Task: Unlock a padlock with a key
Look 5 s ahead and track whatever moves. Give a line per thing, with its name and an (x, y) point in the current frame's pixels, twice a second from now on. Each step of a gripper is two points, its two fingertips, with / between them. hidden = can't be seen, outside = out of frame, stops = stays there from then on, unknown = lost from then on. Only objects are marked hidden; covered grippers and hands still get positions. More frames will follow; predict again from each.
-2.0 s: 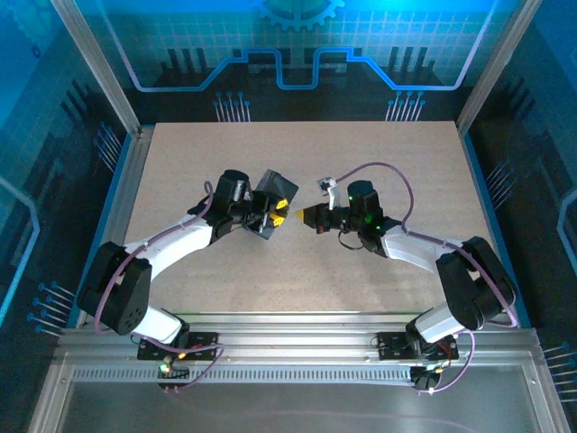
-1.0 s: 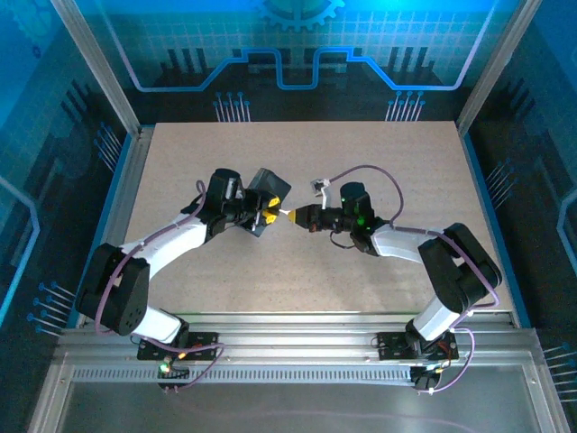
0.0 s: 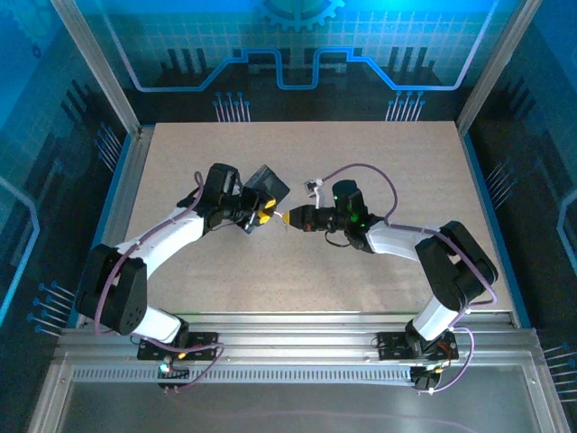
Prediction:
dark gray lock box: (260, 198) (260, 193) (262, 195) (261, 194) (260, 192) (260, 185) (259, 185) (262, 192) (264, 200) (259, 200) (259, 199)

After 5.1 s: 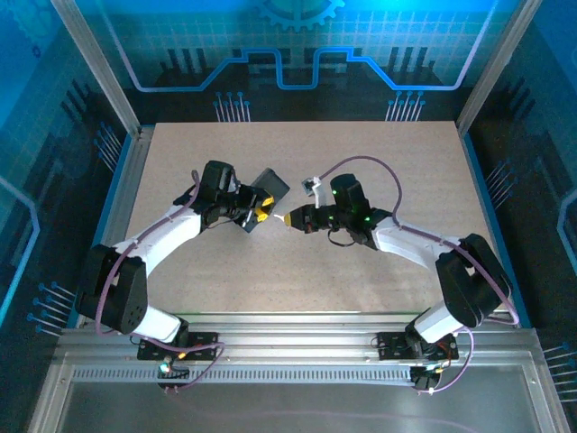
dark gray lock box: (259, 199) (259, 199) (258, 199) (257, 199) (253, 197) (249, 195) (246, 195) (246, 194) (244, 190) (244, 188) (250, 190)
silver keys on a ring: (284, 219) (280, 216) (282, 213) (280, 214) (276, 214) (271, 215) (268, 216) (266, 216) (263, 215) (262, 215) (265, 219)
robot's left gripper: (266, 206)/(269, 198) (266, 206)/(270, 198) (266, 206)/(269, 198) (265, 206)/(269, 198) (263, 205)/(267, 198) (257, 203)/(261, 196) (253, 205)/(257, 198) (255, 203)/(259, 196) (252, 199)/(257, 192) (247, 203)/(254, 197) (249, 208)/(256, 204)
robot's right gripper: (286, 214)/(286, 214) (283, 211)/(283, 211) (284, 207)/(284, 207) (282, 209)/(282, 209) (279, 210)/(279, 210) (272, 209)/(272, 209) (267, 211)/(267, 211) (265, 211)/(265, 211) (262, 207)/(262, 207) (260, 211)/(260, 211) (263, 219)/(263, 219)

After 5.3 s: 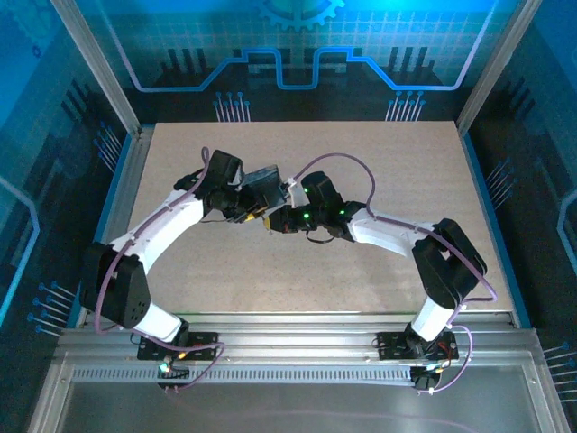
dark gray lock box: (254, 191) (256, 190) (260, 189) (267, 192) (272, 190) (265, 199) (247, 207) (238, 205) (235, 207) stops
silver keys on a ring: (267, 222) (270, 221) (275, 222) (280, 223) (285, 222) (284, 223) (273, 227) (262, 220) stops
robot's left gripper: (254, 209)/(261, 205) (258, 207)/(266, 203) (263, 209)/(270, 205) (266, 211)/(272, 207) (272, 211)/(278, 207) (271, 211)/(276, 205) (255, 213)/(259, 206) (246, 211)/(250, 203) stops
robot's right gripper: (266, 218)/(266, 218) (270, 217)/(270, 217) (277, 218)/(277, 218) (278, 220)/(278, 220) (285, 218)/(285, 218) (286, 213)/(286, 213) (279, 215)/(279, 215) (280, 218)/(282, 218) (264, 217)/(268, 217) (262, 215)/(263, 215) (259, 216)/(262, 216)

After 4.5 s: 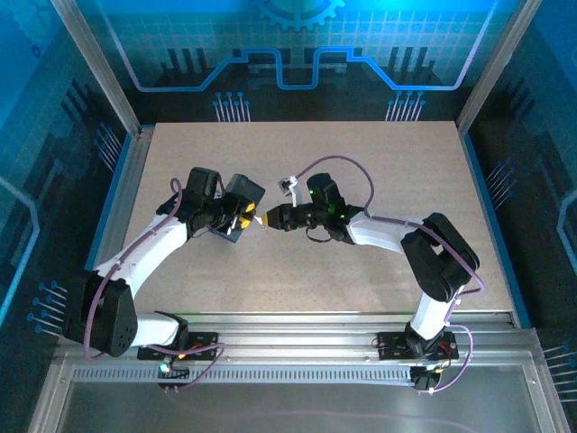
dark gray lock box: (236, 207) (235, 209) (233, 210) (234, 211) (238, 209) (242, 212) stops
silver keys on a ring: (261, 221) (260, 223) (259, 224) (260, 229) (265, 234) (271, 236) (272, 234) stops
robot's left gripper: (246, 213)/(249, 205) (246, 212)/(249, 204) (243, 213)/(246, 204) (242, 217)/(246, 208) (247, 215)/(251, 207) (249, 220)/(253, 212) (253, 223)/(258, 215) stops
robot's right gripper: (262, 215)/(263, 215) (259, 216)/(262, 216) (259, 215)/(259, 215) (261, 228)/(261, 228) (264, 228)/(264, 228) (273, 232)/(273, 232) (273, 229)/(273, 229) (273, 228)/(273, 228) stops

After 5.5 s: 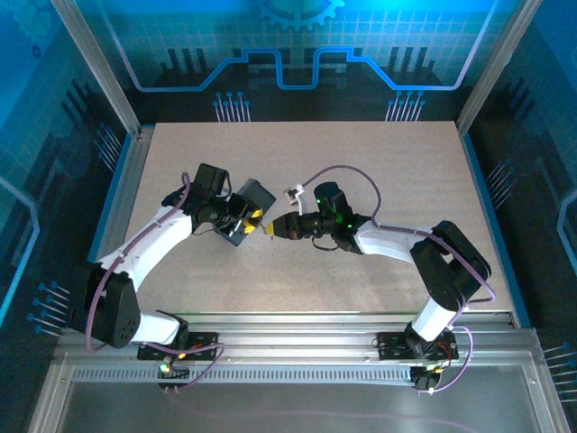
dark gray lock box: (244, 212) (245, 211) (242, 210) (244, 214) (247, 219) (249, 216) (250, 215) (252, 216) stops
robot's right gripper: (267, 224)/(267, 224) (266, 219)/(266, 219) (261, 216)/(261, 216) (280, 222)/(288, 217) (282, 237)/(288, 225) (273, 235)/(276, 224) (270, 224)/(272, 217) (269, 217)/(269, 217) (266, 221)/(267, 219) (281, 220)/(292, 216) (272, 217)/(281, 216)

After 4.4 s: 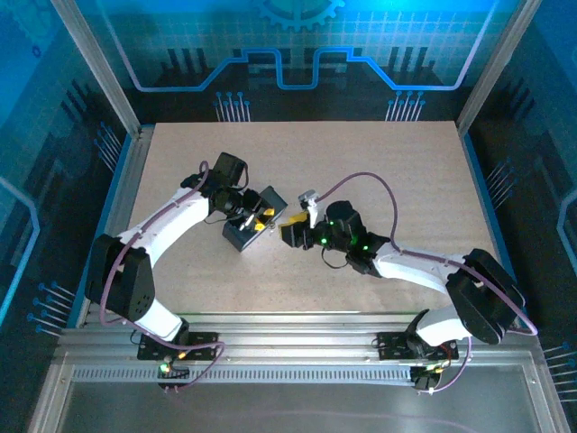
dark gray lock box: (255, 218) (255, 218) (255, 218) (256, 216) (257, 214) (261, 211) (266, 210) (269, 212) (267, 210) (267, 207) (266, 205)
silver keys on a ring: (271, 226) (270, 225) (269, 223) (269, 221) (271, 218) (279, 215) (291, 215) (297, 217) (294, 214) (292, 210) (291, 208)
robot's left gripper: (263, 219)/(268, 212) (263, 217)/(268, 210) (263, 217)/(269, 210) (261, 216)/(267, 209) (236, 207)/(247, 195) (226, 219)/(241, 213) (251, 223)/(262, 222) (252, 216)/(264, 215) (240, 206)/(251, 206) stops
robot's right gripper: (280, 222)/(290, 216) (272, 218)/(282, 217) (266, 211)/(275, 211) (264, 212)/(266, 212) (274, 213)/(276, 213) (277, 212)/(279, 211) (294, 213)/(296, 212) (302, 222)/(304, 221) (299, 219)/(301, 219) (298, 214)/(301, 214) (295, 219)/(305, 214)

